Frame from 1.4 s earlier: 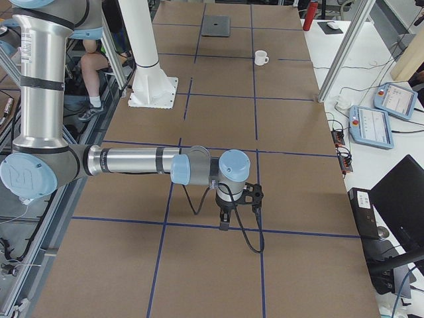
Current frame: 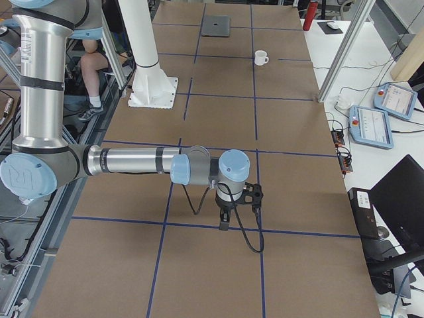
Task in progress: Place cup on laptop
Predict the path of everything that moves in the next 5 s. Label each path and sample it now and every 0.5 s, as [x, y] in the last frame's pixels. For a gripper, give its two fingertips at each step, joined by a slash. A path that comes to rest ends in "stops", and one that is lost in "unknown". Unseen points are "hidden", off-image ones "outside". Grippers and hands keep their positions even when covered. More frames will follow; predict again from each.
white cup: [261, 58] [261, 58] [261, 58] [261, 58] [261, 58] [261, 58] [260, 58] [260, 58] [255, 47] [244, 34] [234, 20]
right gripper: outside outside outside [269, 53]/[269, 50] [269, 58]/[269, 55] [269, 61]/[269, 59] [267, 63]/[267, 61] [267, 63]/[267, 61] [261, 51]/[261, 50] [251, 37]/[251, 36] [241, 23]/[241, 22]

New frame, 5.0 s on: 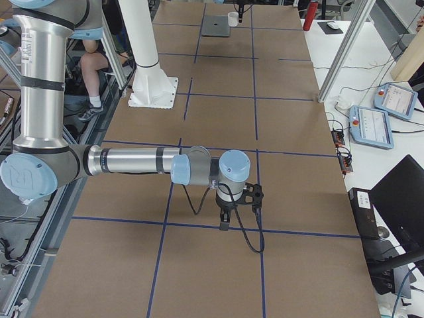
white cup: [233, 19] [226, 19] [219, 19] stops
right gripper: [240, 23]/[240, 21] [232, 22]/[232, 21] [225, 22]/[225, 21] [224, 23]/[224, 21] [223, 24]/[223, 22] outside outside outside outside outside outside

